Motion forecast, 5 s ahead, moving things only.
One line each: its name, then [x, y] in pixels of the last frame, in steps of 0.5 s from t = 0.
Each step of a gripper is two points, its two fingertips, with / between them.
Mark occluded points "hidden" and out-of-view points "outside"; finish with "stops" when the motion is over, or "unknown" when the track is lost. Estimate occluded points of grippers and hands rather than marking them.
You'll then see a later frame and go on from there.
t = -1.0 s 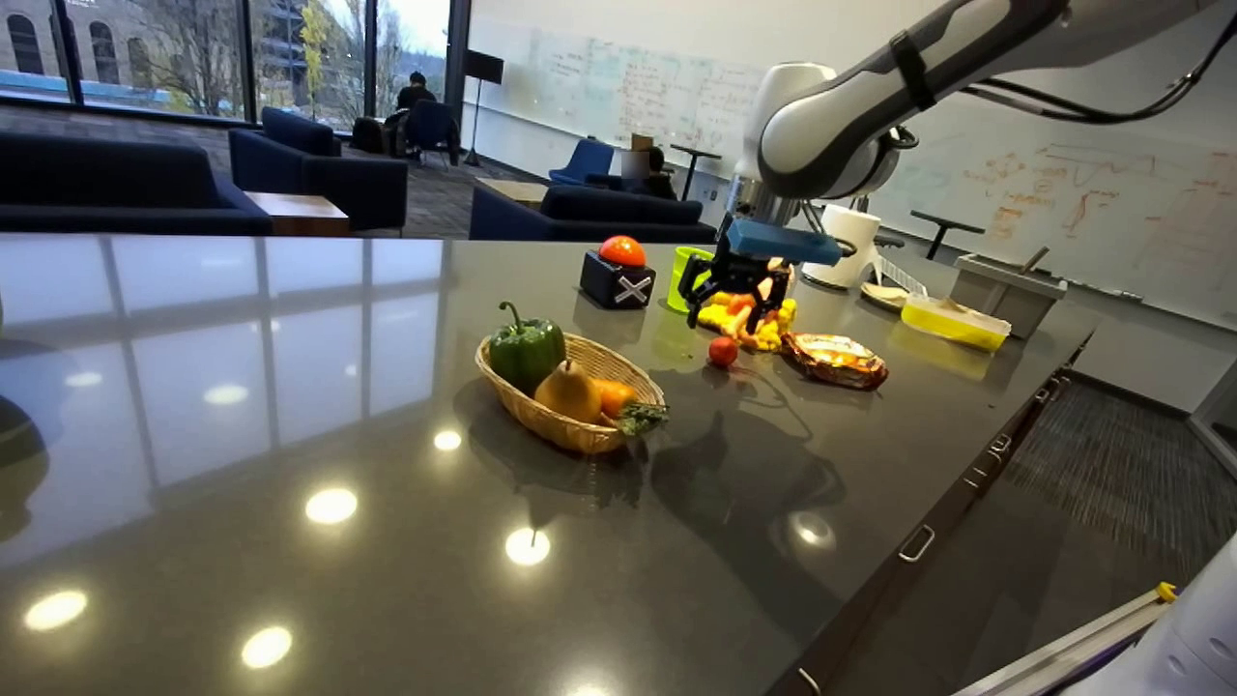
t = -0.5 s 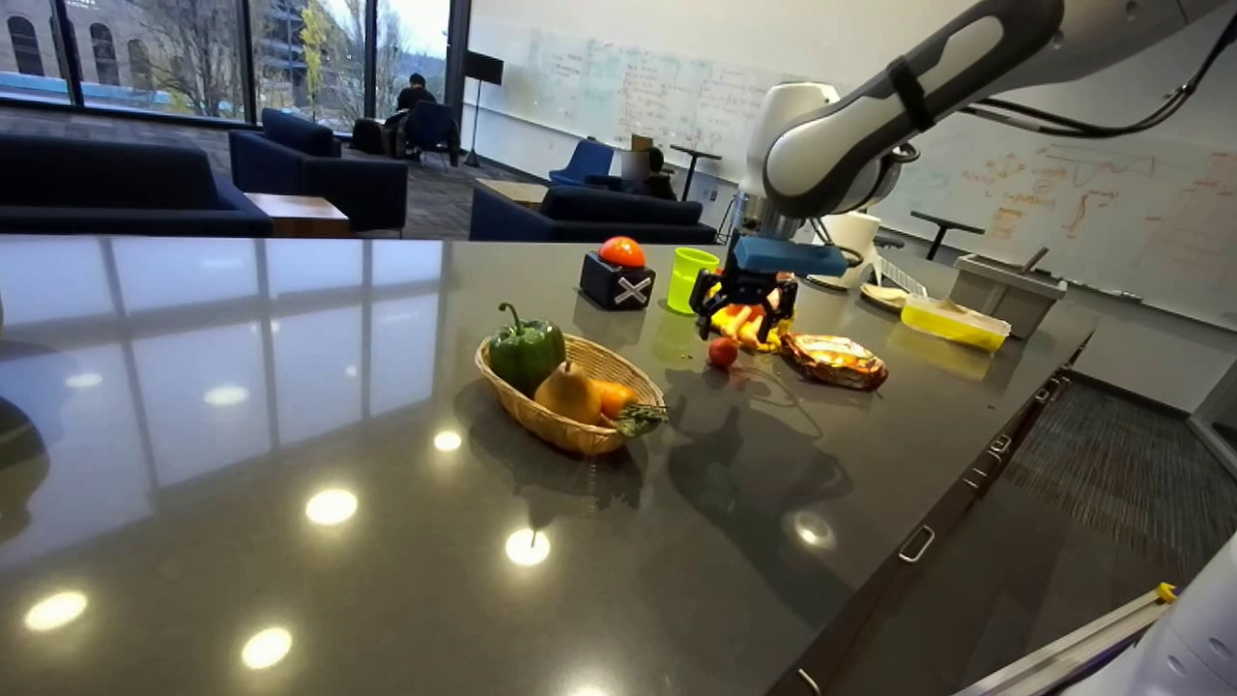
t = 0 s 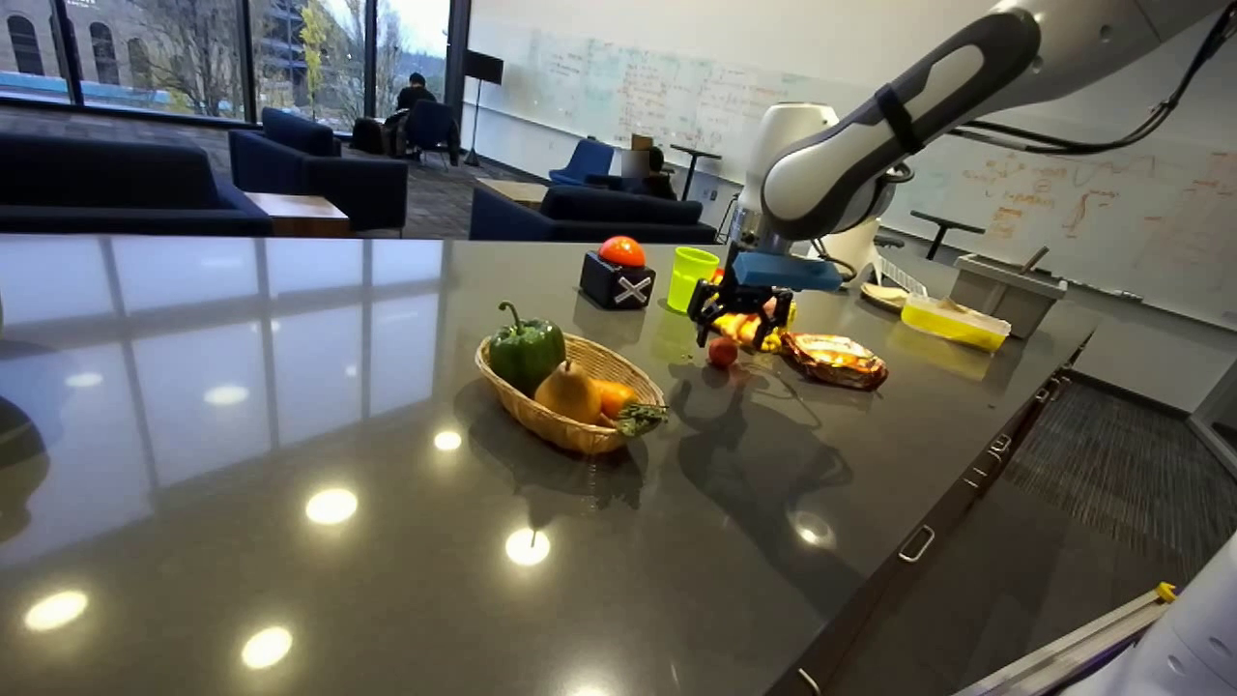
small red tomato: [723, 352] [720, 349] [717, 346] [711, 341] [689, 327] [669, 323] [651, 329] [642, 341] [621, 347] [604, 361] [596, 360]
gripper: [752, 349]/[701, 346] [740, 357]/[705, 355] [734, 357]/[707, 356] [724, 349]/[698, 348] [708, 331]/[680, 329] [686, 328]/[657, 323] [667, 335]/[639, 332] [657, 346]/[633, 346] [634, 352]/[613, 354] [615, 361]/[594, 364] [617, 364]/[583, 369]

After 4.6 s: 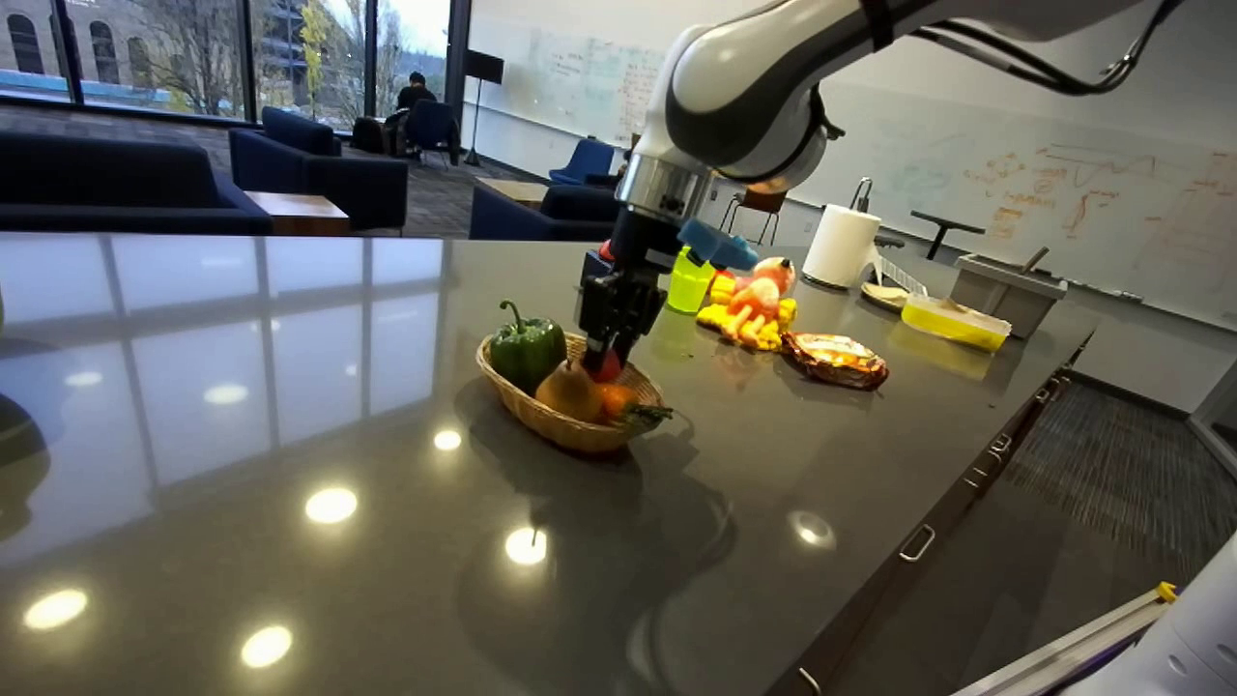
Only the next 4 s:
gripper: [613, 366]/[592, 369] [618, 360]/[580, 364] [624, 342]/[585, 344] [650, 337]/[611, 339] [698, 348]/[659, 351] [739, 362]/[698, 366] [770, 369]/[728, 374] [799, 366]/[757, 369] [828, 360]/[785, 360]

